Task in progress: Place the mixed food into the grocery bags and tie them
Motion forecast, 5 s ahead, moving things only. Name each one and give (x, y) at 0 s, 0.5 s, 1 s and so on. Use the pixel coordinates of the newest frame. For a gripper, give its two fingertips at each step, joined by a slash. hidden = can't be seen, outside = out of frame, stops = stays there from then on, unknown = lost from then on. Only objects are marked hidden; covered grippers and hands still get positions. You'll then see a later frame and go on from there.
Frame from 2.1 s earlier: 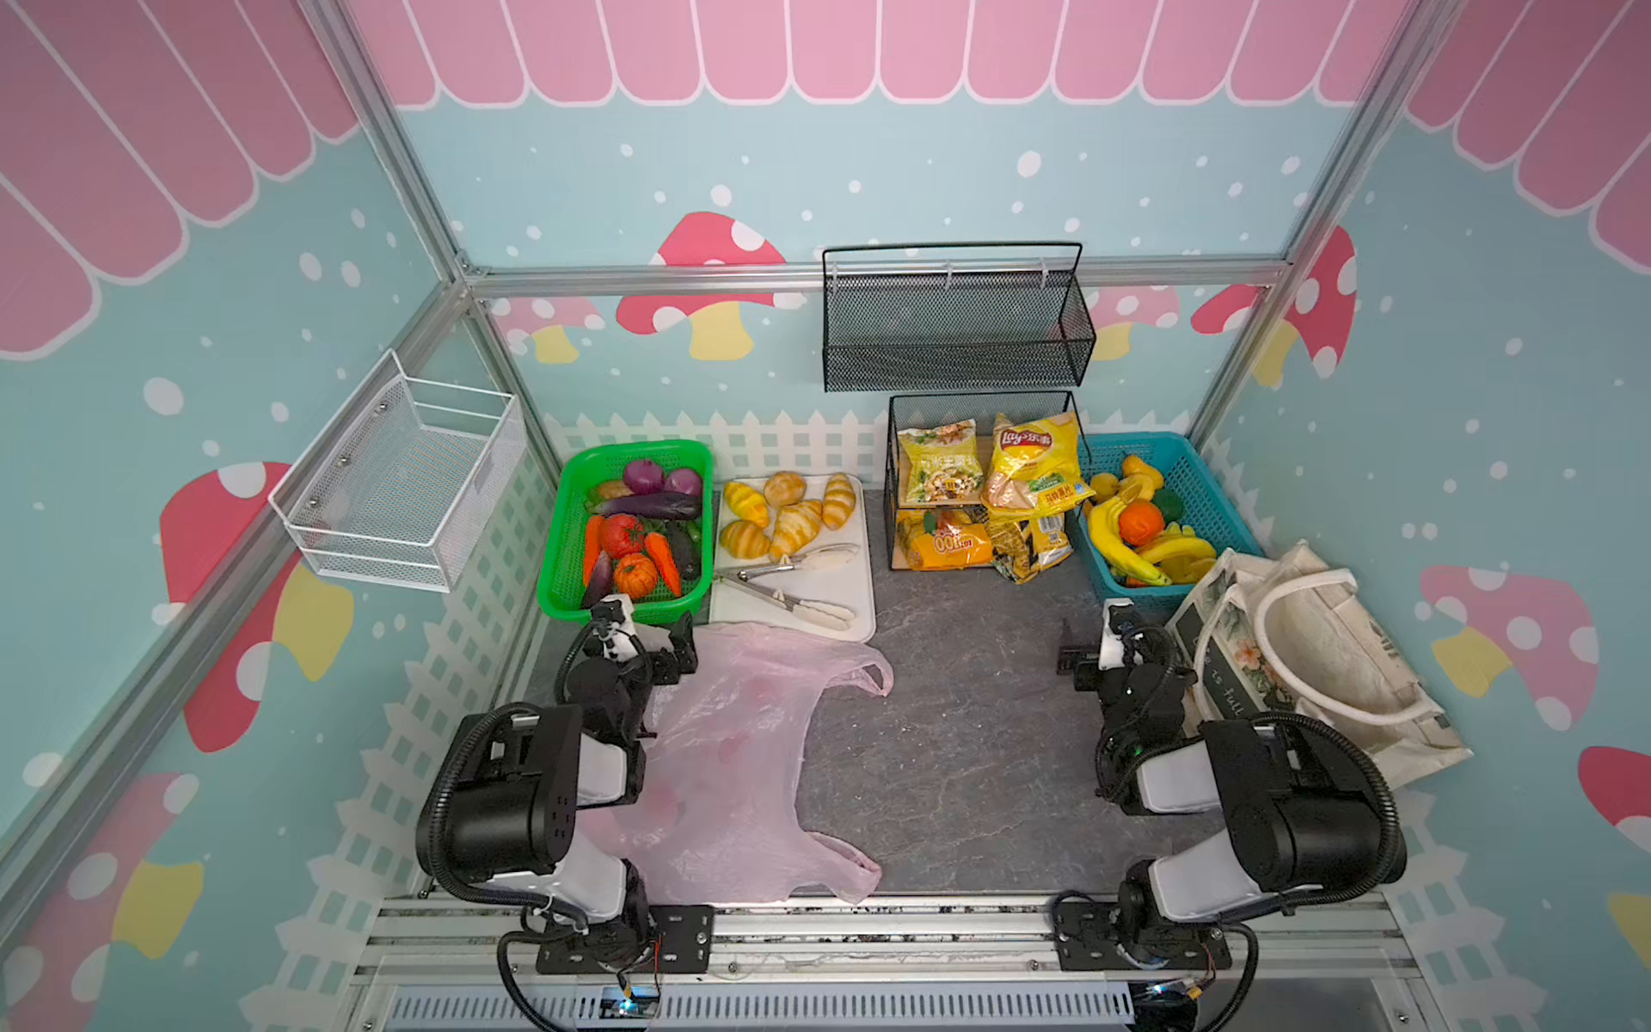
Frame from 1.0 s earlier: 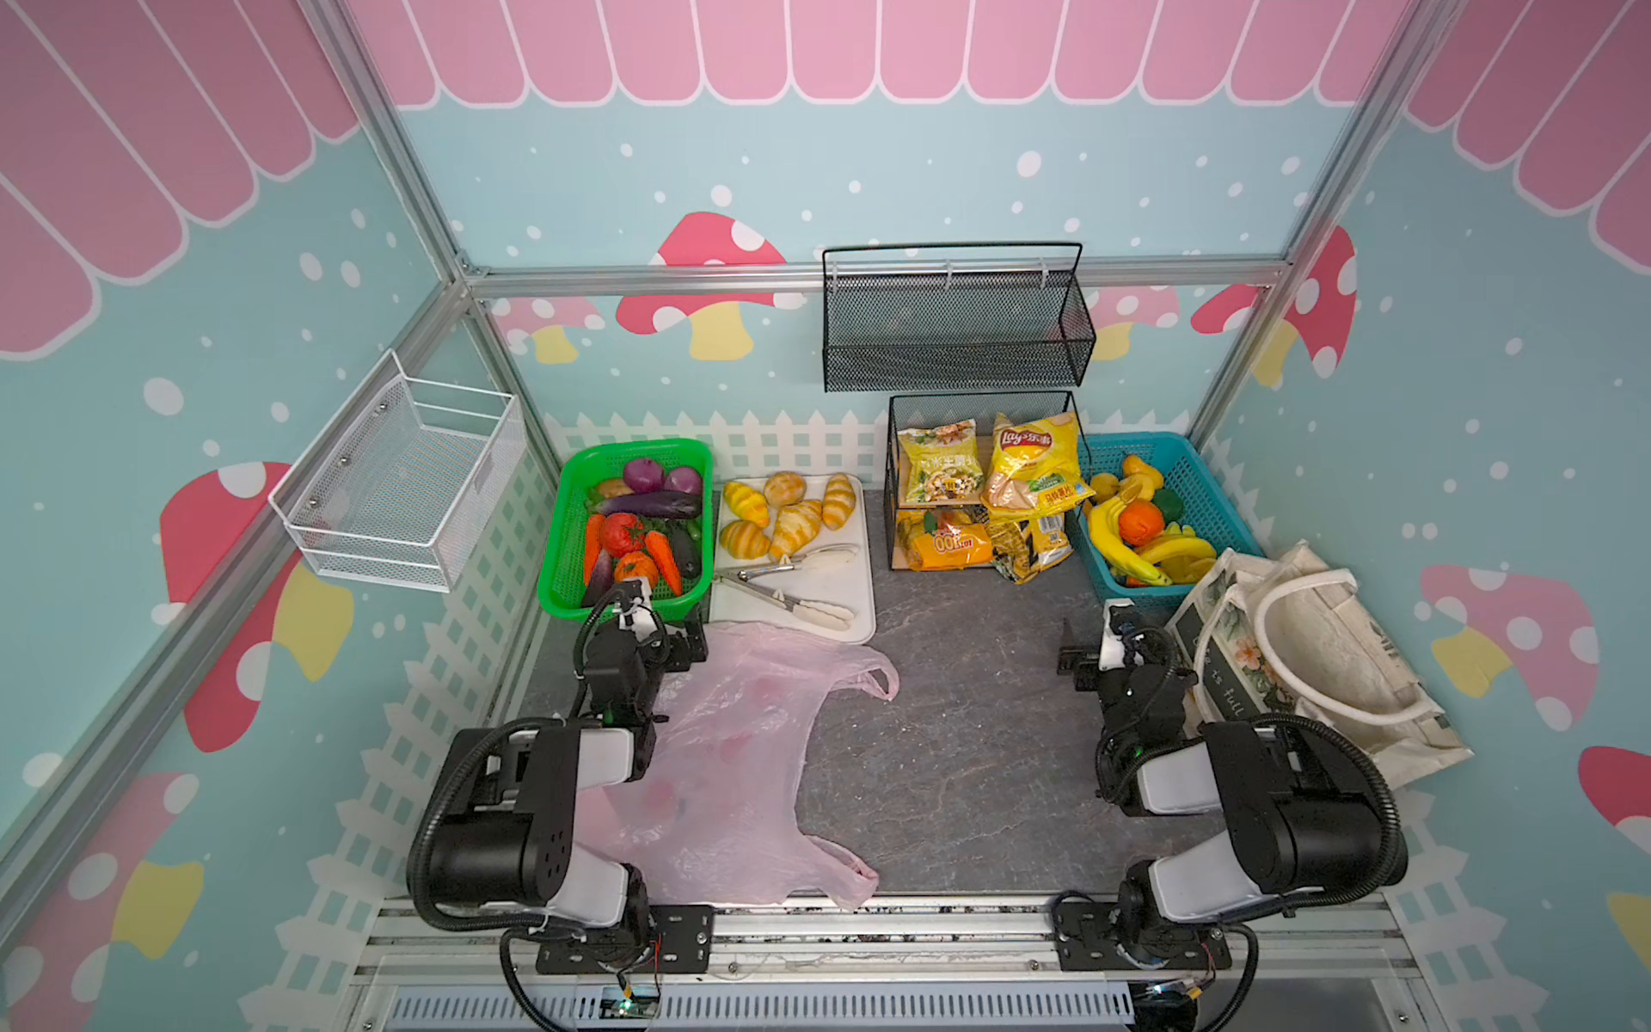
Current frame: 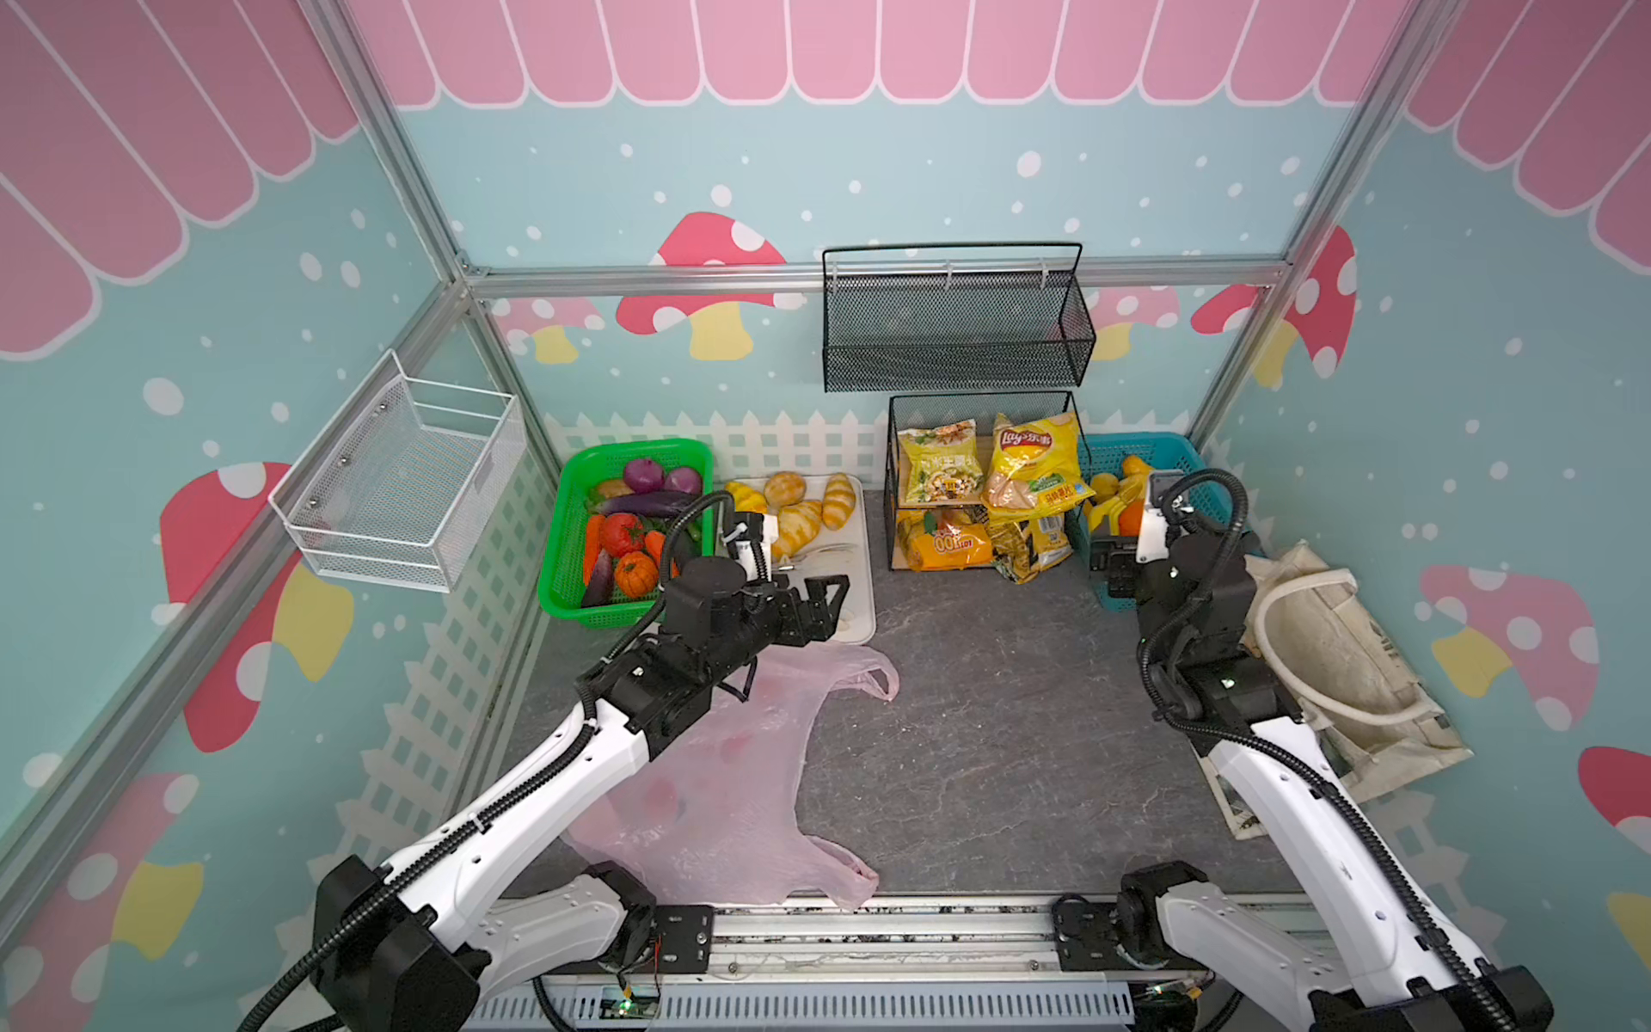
beige canvas tote bag: (1305, 684) (1305, 684) (1305, 684) (1295, 690) (1269, 704) (1114, 671) (1032, 639) (1023, 636) stops
robot's left gripper: (790, 579)/(846, 581) (821, 611)/(872, 618) (820, 611)/(872, 621) (818, 611)/(870, 621) (813, 608)/(866, 619) (808, 606)/(864, 614) (827, 613)/(878, 618) (899, 640)/(935, 652) (900, 636)/(937, 650) (894, 643)/(931, 657) (917, 635)/(950, 649)
robot's right gripper: (1109, 519)/(1194, 515) (1212, 585)/(1299, 588) (1199, 575)/(1255, 571) (1211, 581)/(1219, 580) (1188, 608)/(1191, 608) (1026, 602)/(1028, 601) (924, 567)/(938, 562) (985, 556)/(1019, 543) (975, 577)/(1000, 567) (970, 598)/(981, 594) (985, 586)/(990, 584)

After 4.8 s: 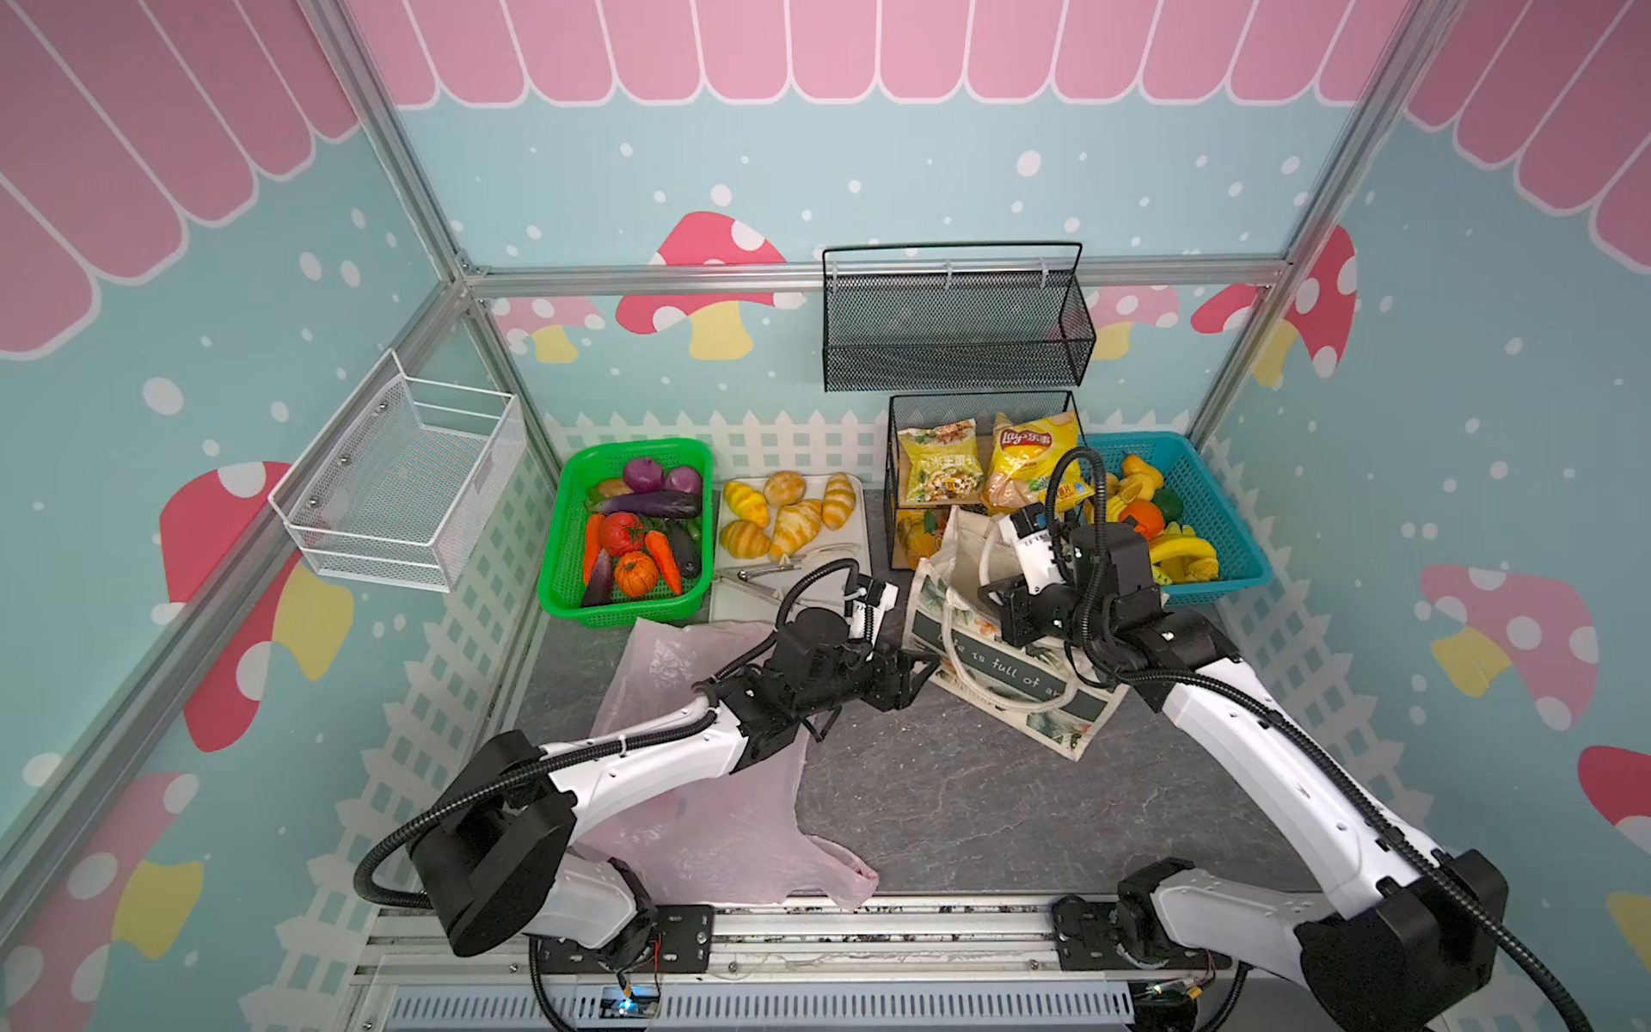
beige canvas tote bag: (1019, 632) (1019, 632) (1008, 636) (993, 640) stops
robot's left gripper: (903, 646)/(938, 661) (934, 628)/(956, 635) (920, 631)/(920, 632) (884, 638)/(884, 638) (872, 647)/(872, 647) (867, 645)/(867, 645) (863, 635)/(895, 650) (894, 610)/(925, 622) (921, 604)/(922, 605) (913, 614)/(915, 614) (898, 626)/(900, 626)
robot's right gripper: (981, 592)/(986, 590) (987, 579)/(991, 577) (1009, 569)/(1015, 567) (1000, 571)/(1004, 570) (999, 537)/(1011, 533) (1034, 509)/(1072, 495) (979, 594)/(1021, 564) (976, 594)/(1018, 566) (932, 612)/(968, 587) (938, 597)/(949, 583) (1034, 525)/(1042, 522)

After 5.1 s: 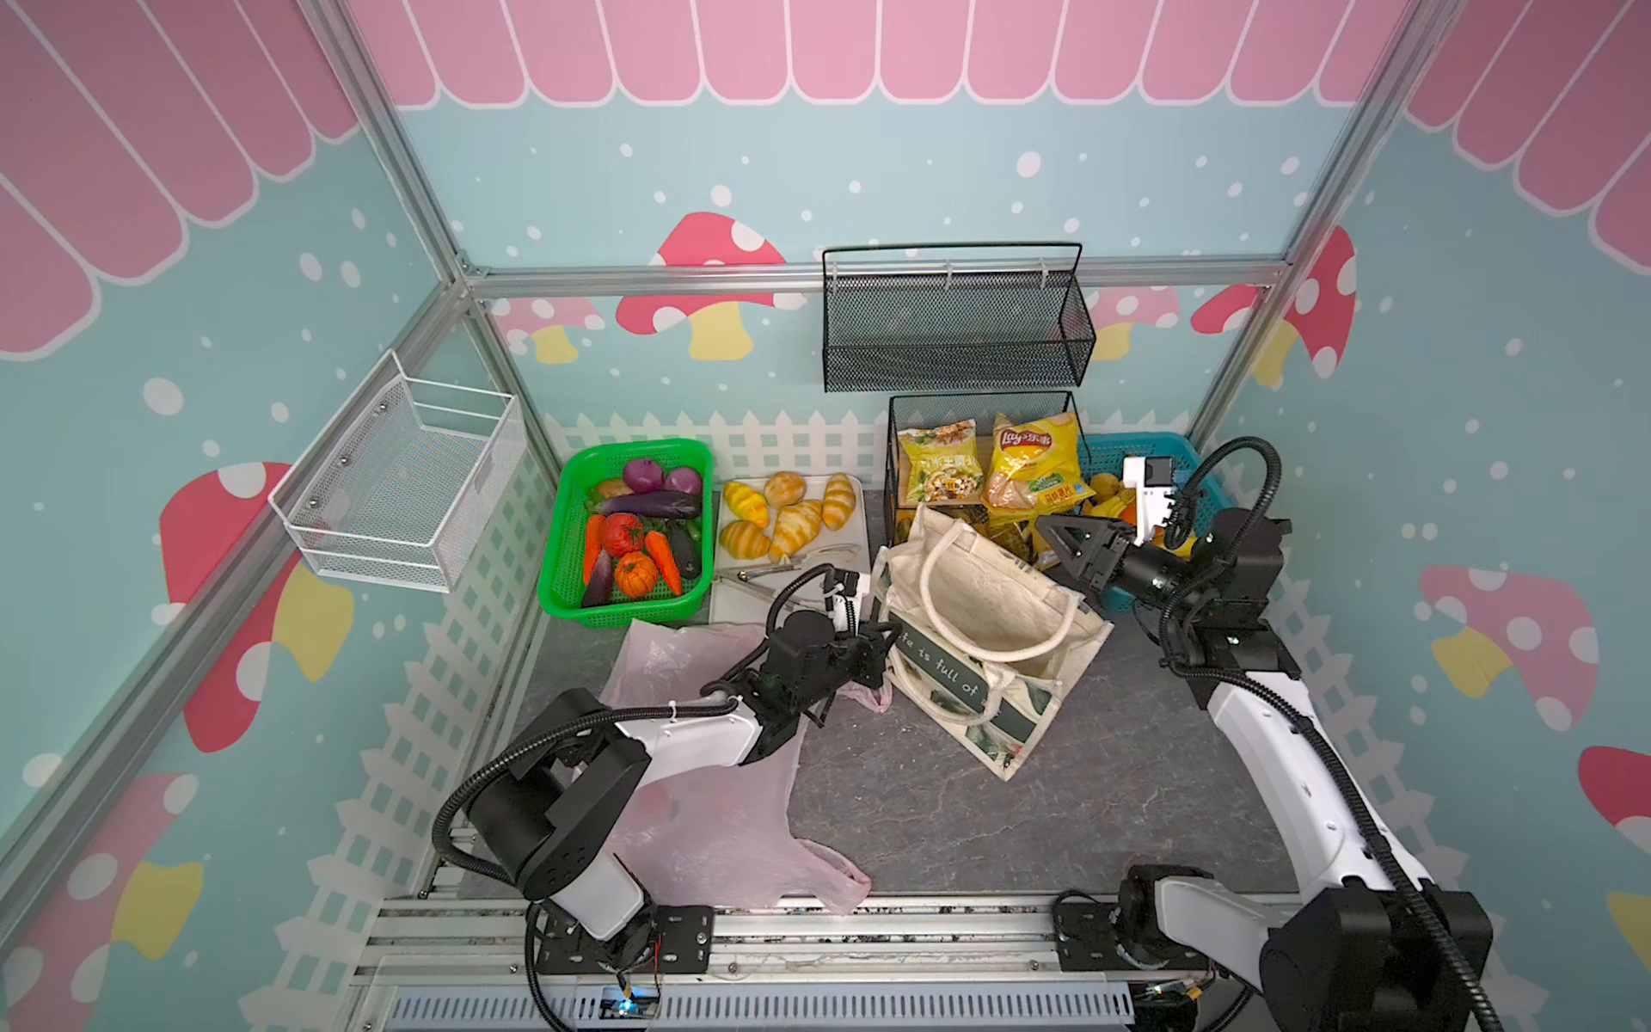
beige canvas tote bag: (985, 637) (980, 639) (978, 640) (978, 640) (978, 640) (984, 640) (987, 640) (982, 648) (974, 659) (967, 668) (959, 670)
robot's left gripper: (896, 626)/(898, 626) (892, 622)/(894, 623) (893, 625)/(895, 626) (893, 626)/(895, 626) (891, 624)/(893, 625) (890, 623)/(892, 623) (887, 623)/(889, 624) (887, 624)/(888, 624) (888, 624)/(889, 625) (857, 621)/(892, 622) (884, 642)/(921, 638)
robot's right gripper: (1037, 520)/(1049, 518) (1009, 575)/(1058, 543) (908, 609)/(949, 558) (919, 616)/(961, 567) (973, 592)/(1008, 556) (1034, 553)/(1072, 523) (1096, 513)/(1145, 483) (1081, 519)/(1149, 492) (997, 571)/(1035, 551) (1003, 606)/(1005, 606) (990, 614)/(992, 613)

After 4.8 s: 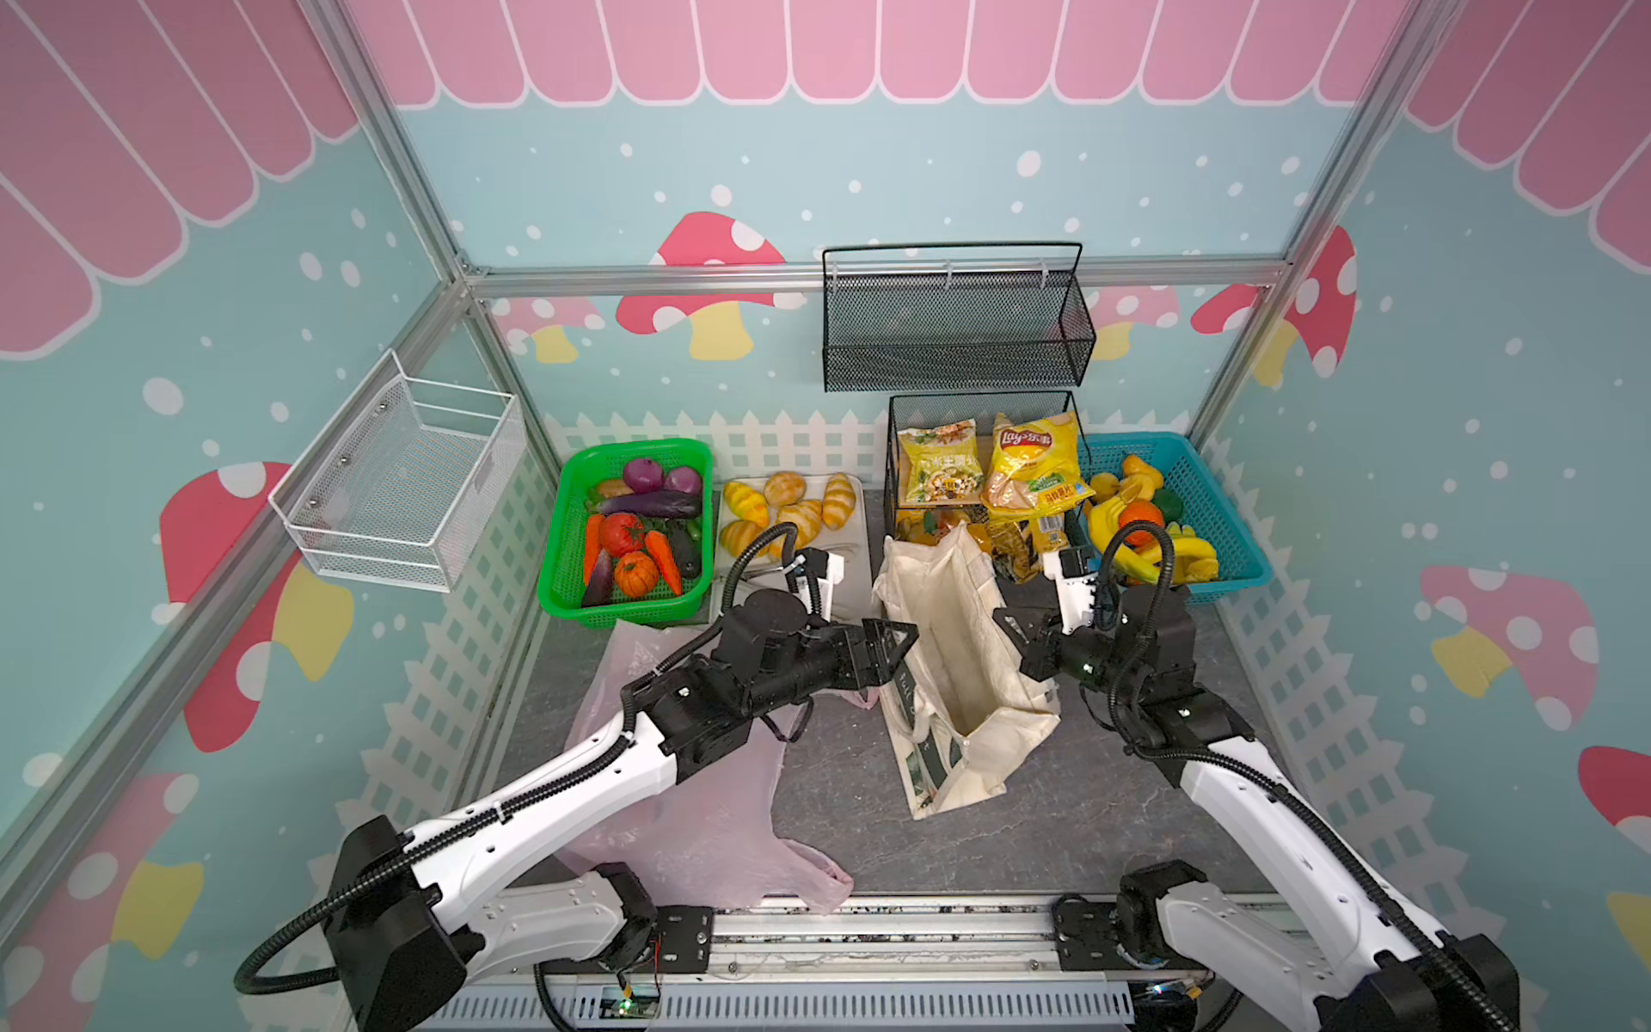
yellow potato chip bag: (1035, 467) (1035, 467) (1035, 467) (1033, 467) (1056, 492) (1047, 551) (993, 592) (945, 590) (939, 602) (933, 639) (925, 657)
robot's left gripper: (869, 634)/(915, 632) (907, 633)/(908, 633) (891, 630)/(891, 630) stops
robot's right gripper: (995, 612)/(996, 612) (1027, 561)/(1068, 552) (1064, 495)/(1109, 505) (1053, 490)/(1078, 500) (1083, 486)/(1084, 487) (1088, 503)/(1089, 502) (972, 571)/(973, 569) (964, 541)/(965, 540) (949, 563)/(950, 562) (941, 601)/(942, 600) (992, 545)/(1023, 527)

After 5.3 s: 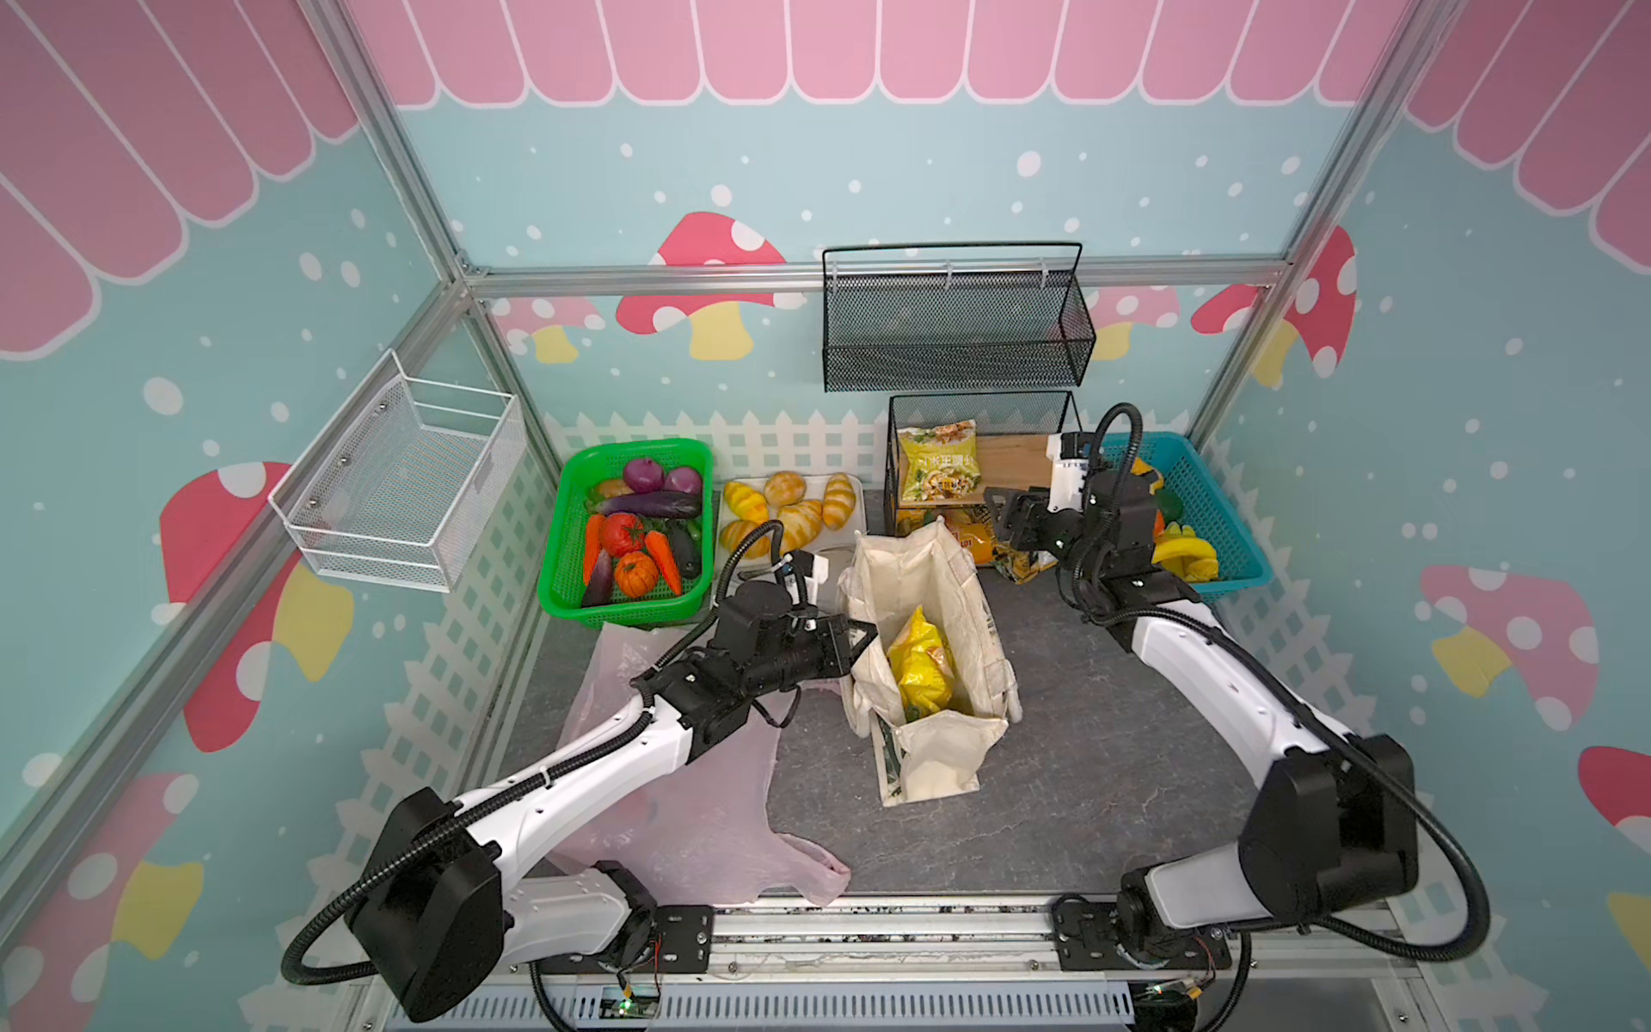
green-yellow snack packet: (939, 464) (937, 464) (933, 464) (928, 464) (923, 464) (916, 464) (926, 466) (957, 473) (1007, 506) (927, 573) (918, 630)
robot's right gripper: (987, 491)/(1027, 491) (951, 464)/(986, 469) (956, 467)/(965, 468) (1012, 466)/(1013, 466) (948, 467)/(983, 461) (920, 456)/(955, 453) (928, 455)/(939, 455) (976, 459)/(977, 459) (1041, 487)/(1043, 487) (927, 584)/(929, 583) (955, 596)/(1000, 567)

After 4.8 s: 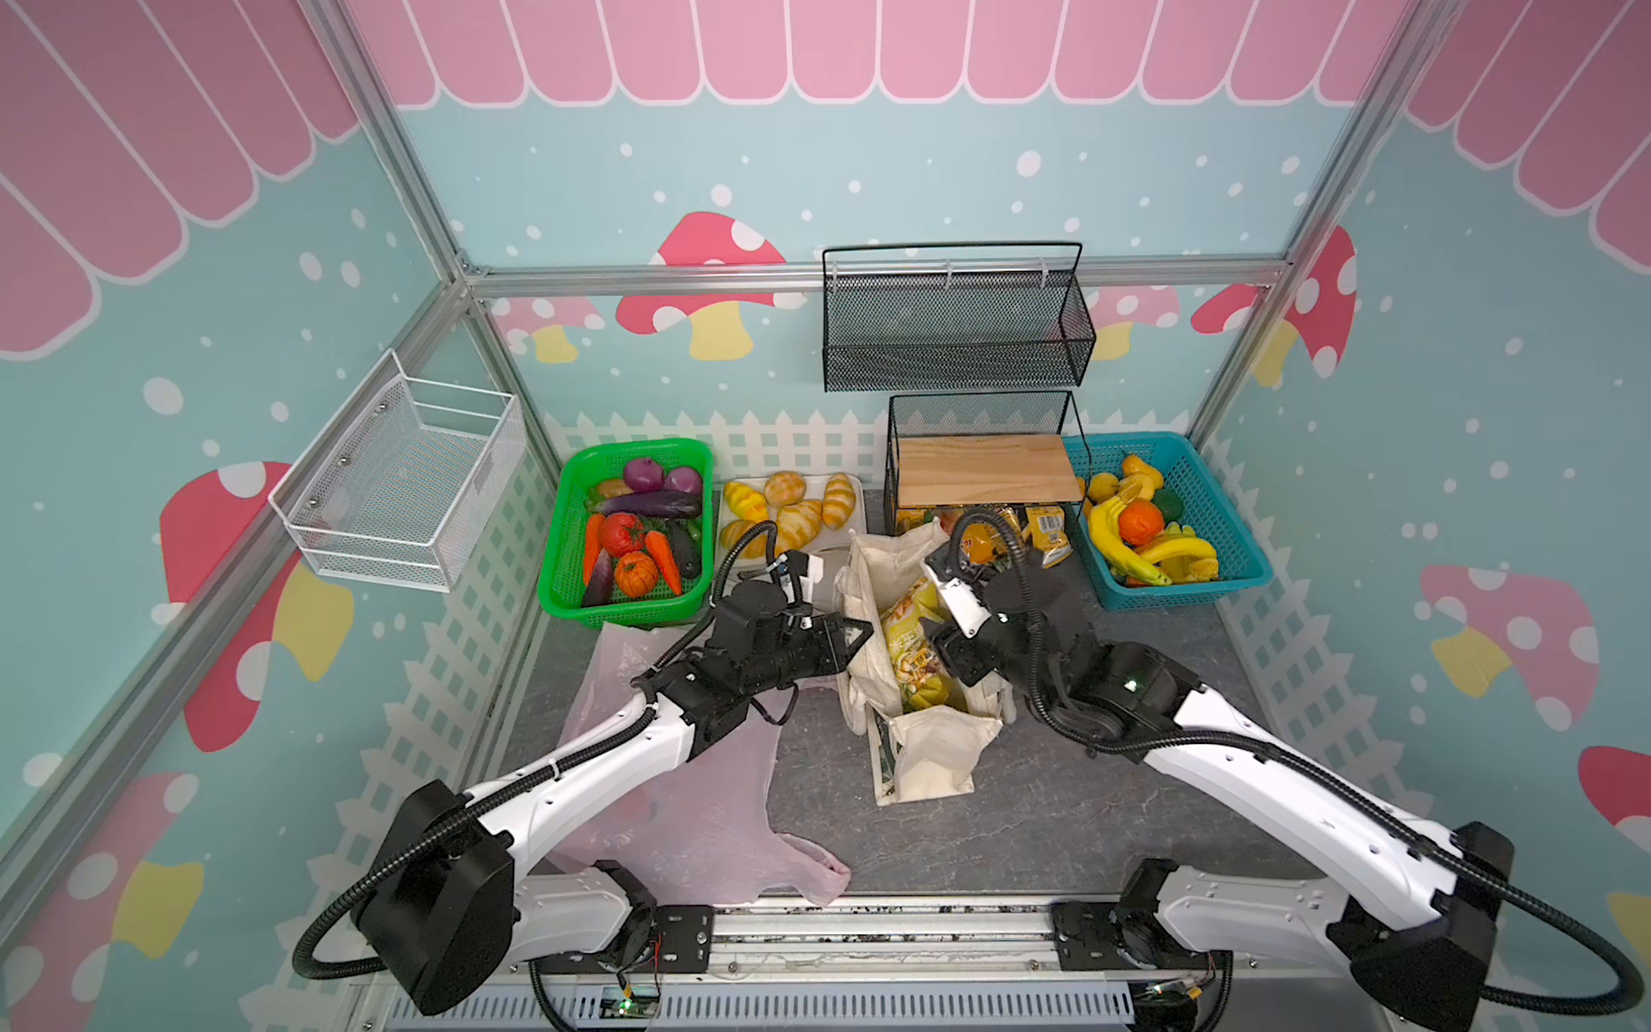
beige canvas tote bag: (926, 660) (926, 660) (980, 644) (992, 641) (962, 639) (944, 642) (943, 642) (984, 641) (1081, 638) stops
yellow potato chip bag: (921, 666) (924, 668) (976, 673) (994, 658) (959, 650) (940, 647) (940, 645) (977, 644) (1080, 643) (1087, 645) (1094, 646)
green-yellow snack packet: (918, 630) (916, 630) (963, 621) (980, 618) (942, 612) (924, 614) (925, 614) (965, 611) (1070, 610) (1078, 614) (1086, 619)
pink plastic bag: (697, 766) (697, 766) (697, 766) (697, 766) (697, 766) (697, 766) (697, 766) (697, 766) (700, 765) (714, 760) (729, 754)
robot's left gripper: (870, 629)/(870, 629) (871, 629)/(872, 629) (940, 625)/(940, 625) (954, 621)/(954, 621) (902, 611)/(902, 611) (885, 610)/(885, 609) (881, 608)/(882, 608) (833, 600)/(873, 593) (749, 704)/(799, 696) (744, 735)/(784, 736) (763, 737)/(773, 738)
robot's right gripper: (924, 619)/(964, 586) (964, 608)/(986, 596) (1070, 568)/(1072, 568) (1079, 570)/(1081, 569) (1009, 573)/(1032, 564) (988, 566)/(1024, 550) (974, 574)/(983, 570) (1057, 571)/(1059, 570) (1164, 565)/(1166, 565) (1149, 559)/(1191, 558) (1112, 538)/(1157, 534)

